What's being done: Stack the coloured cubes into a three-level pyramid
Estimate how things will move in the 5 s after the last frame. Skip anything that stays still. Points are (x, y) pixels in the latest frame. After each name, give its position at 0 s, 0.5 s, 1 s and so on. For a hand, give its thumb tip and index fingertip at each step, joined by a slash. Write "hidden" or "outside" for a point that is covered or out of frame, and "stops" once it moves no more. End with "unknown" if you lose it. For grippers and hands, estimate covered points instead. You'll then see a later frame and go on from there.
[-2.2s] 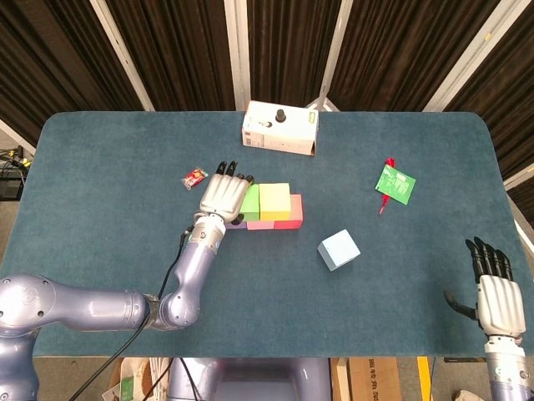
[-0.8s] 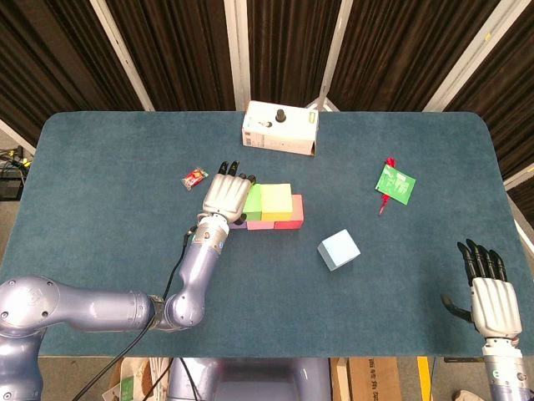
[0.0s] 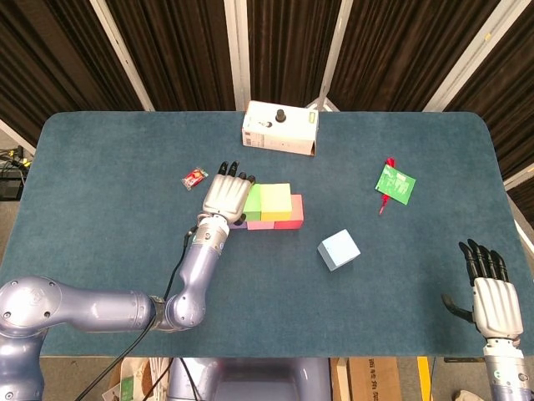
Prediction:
light blue cube: (339, 250) (339, 250) (339, 250) (339, 250) (339, 250) (339, 250) (339, 250) (339, 250) (338, 249) (342, 246) (354, 237)
left robot hand: (244, 216)/(253, 178) (243, 216)/(253, 175) (243, 215)/(256, 170) (211, 204)/(222, 151) (137, 225)/(139, 167) (80, 263)/(66, 210) (58, 278)/(36, 229) (59, 278)/(36, 230) (60, 277)/(37, 228) (54, 273)/(31, 225) (42, 267)/(17, 219)
right robot hand: (443, 295)/(460, 242) (443, 295)/(459, 243) (442, 298)/(457, 245) (426, 299)/(434, 245) (395, 287)/(384, 234) (367, 279)/(348, 230) (351, 273)/(329, 228) (343, 268)/(322, 230) (340, 266)/(322, 233) (344, 262)/(330, 231) (356, 253)/(344, 219)

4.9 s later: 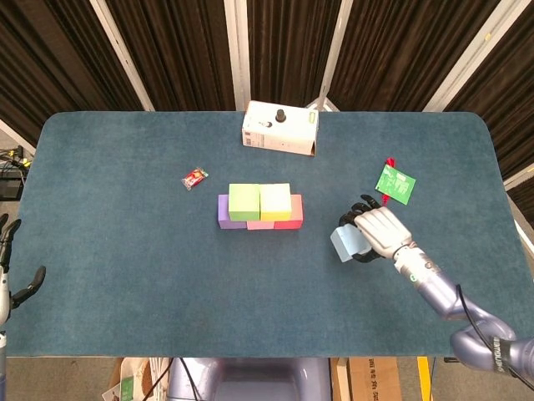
light blue cube: (351, 241) (338, 207) (284, 196) (253, 193) (251, 189) (252, 187) (253, 188) (256, 187) (259, 188) stops
left robot hand: (43, 267)/(20, 220) (36, 263)/(10, 216) (26, 258)/(3, 211) (17, 256)/(0, 208) (15, 256)/(0, 208) stops
right robot hand: (353, 256)/(340, 224) (339, 223)/(328, 186) (280, 212)/(273, 172) (245, 208)/(242, 169) (242, 205)/(240, 165) (242, 203)/(242, 163) (243, 203)/(243, 163) (246, 203)/(246, 163) (250, 203)/(250, 163) stops

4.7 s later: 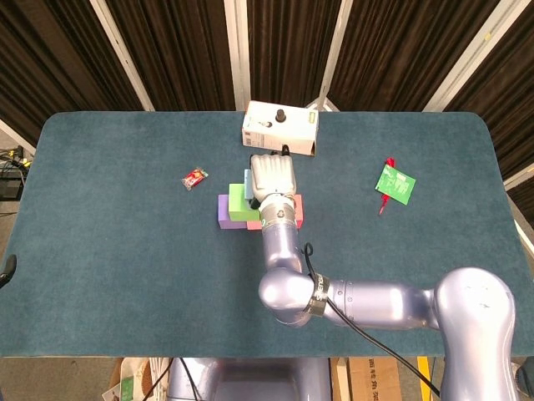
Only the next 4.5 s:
right robot hand: (253, 205)/(252, 165) (251, 205)/(250, 166) (251, 207)/(249, 167) (253, 207)/(250, 166) (253, 207)/(250, 166) (253, 208)/(250, 164) (255, 207)/(253, 153) (269, 200)/(268, 138) (323, 203)/(329, 138) (386, 239)/(398, 177)

